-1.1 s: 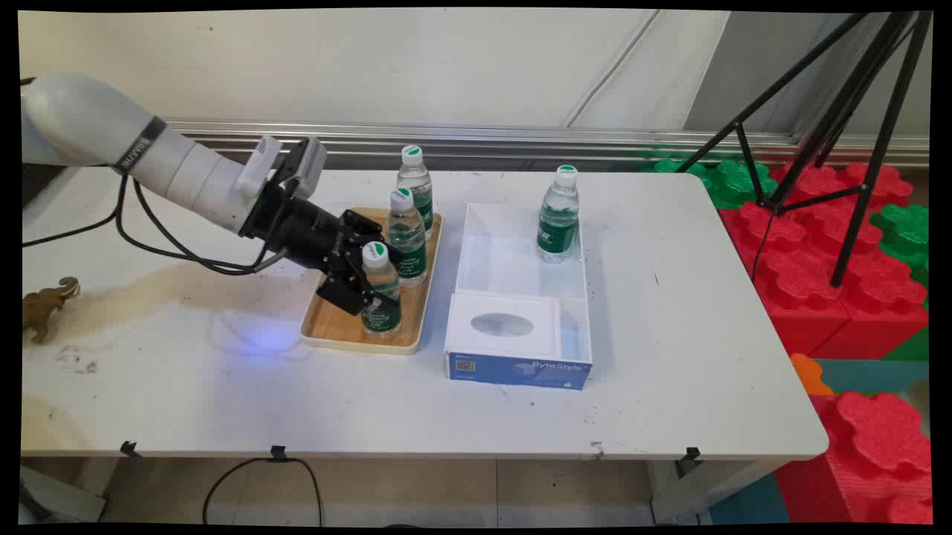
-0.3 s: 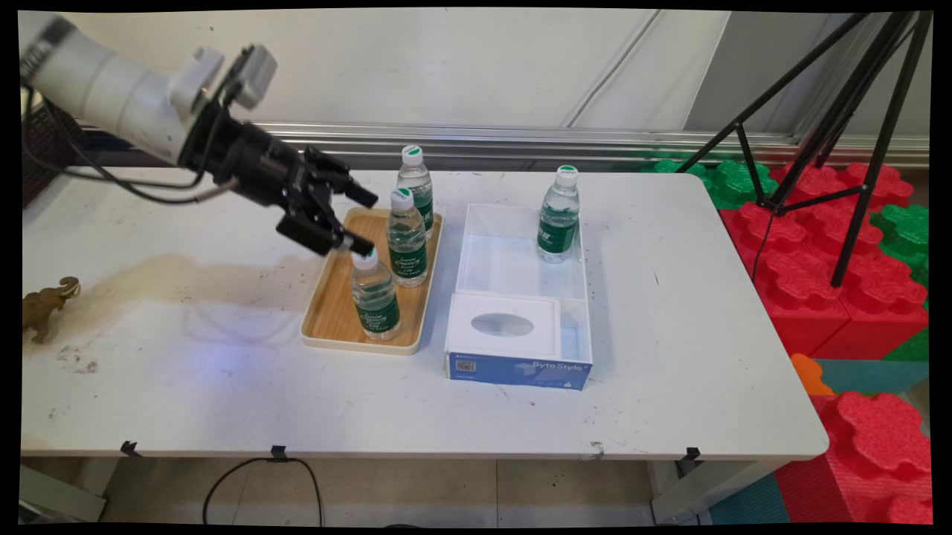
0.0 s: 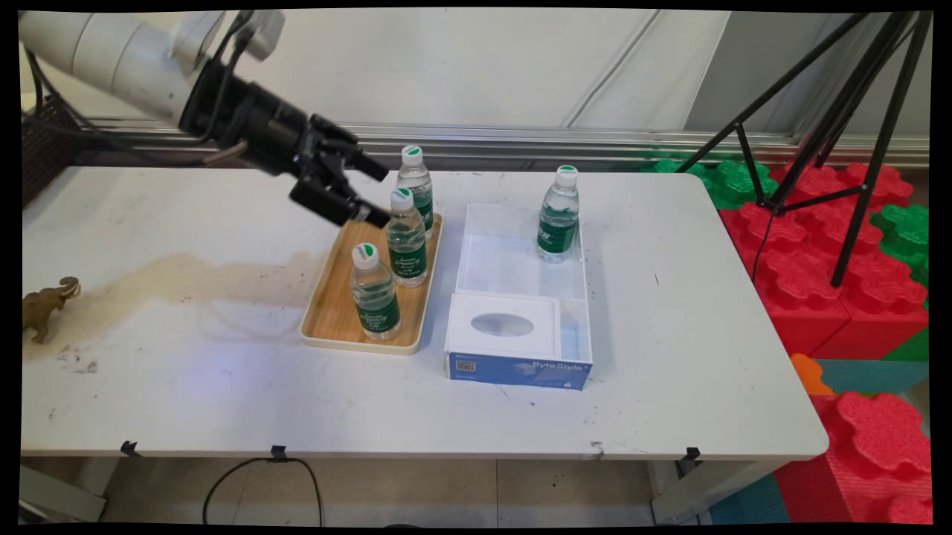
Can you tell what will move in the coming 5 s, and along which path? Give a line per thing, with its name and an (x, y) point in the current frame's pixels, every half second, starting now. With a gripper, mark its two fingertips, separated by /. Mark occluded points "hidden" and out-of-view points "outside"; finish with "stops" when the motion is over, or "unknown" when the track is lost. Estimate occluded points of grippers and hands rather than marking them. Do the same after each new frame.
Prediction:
water bottle with green label: (558, 215) (558, 215) (558, 215) (558, 215) (557, 213) (555, 197) (552, 180) (530, 153) (468, 102) (418, 94) (383, 136)
black robot gripper: (387, 221)/(384, 175) (445, 213)/(432, 167) (510, 221)/(490, 176) (548, 224)/(528, 184) (571, 219)/(554, 185) (569, 202)/(555, 172) (568, 184)/(557, 158) (546, 154)/(538, 130) (484, 97)/(477, 72) (433, 88)/(428, 62) (394, 134)/(392, 107)

